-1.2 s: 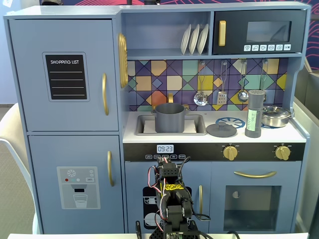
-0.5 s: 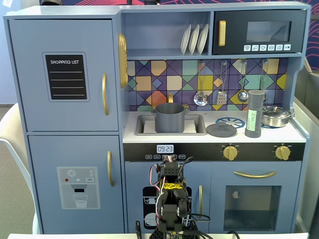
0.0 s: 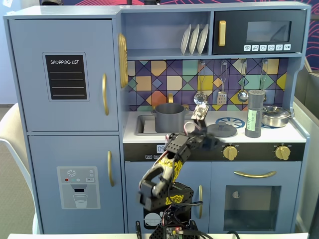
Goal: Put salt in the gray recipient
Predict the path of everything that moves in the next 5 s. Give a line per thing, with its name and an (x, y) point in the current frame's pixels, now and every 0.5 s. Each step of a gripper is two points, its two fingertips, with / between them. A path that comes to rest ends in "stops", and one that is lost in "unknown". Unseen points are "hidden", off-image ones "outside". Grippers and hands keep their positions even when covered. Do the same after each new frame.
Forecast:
gray salt shaker with green label: (255, 114) (255, 114) (255, 114) (255, 114) (254, 112) (223, 83) (174, 85) (170, 86) (166, 87) (162, 89) (159, 82)
black robot gripper: (221, 143)/(218, 141) (247, 119)/(243, 119) (261, 115)/(249, 113) (274, 113)/(252, 111) (265, 108)/(250, 107) (231, 88)/(219, 77) (174, 91)/(176, 76) (169, 92)/(173, 78) (164, 93)/(170, 80) (159, 94)/(167, 82) (155, 88)/(164, 76)

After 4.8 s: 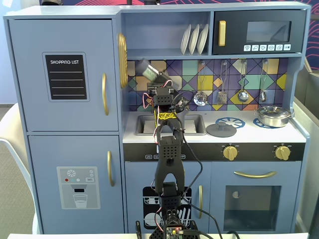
gray salt shaker with green label: (158, 78) (160, 88) (199, 89) (241, 95) (251, 106) (253, 112) (255, 114) stops
black robot gripper: (155, 85)/(163, 73) (157, 93)/(165, 81) (200, 94)/(194, 79) (251, 92)/(236, 90) (263, 101)/(246, 101) (264, 107)/(248, 107) (267, 110)/(250, 109) (240, 127)/(227, 125) (205, 146)/(197, 145) (170, 165)/(167, 165) (169, 168)/(166, 168)

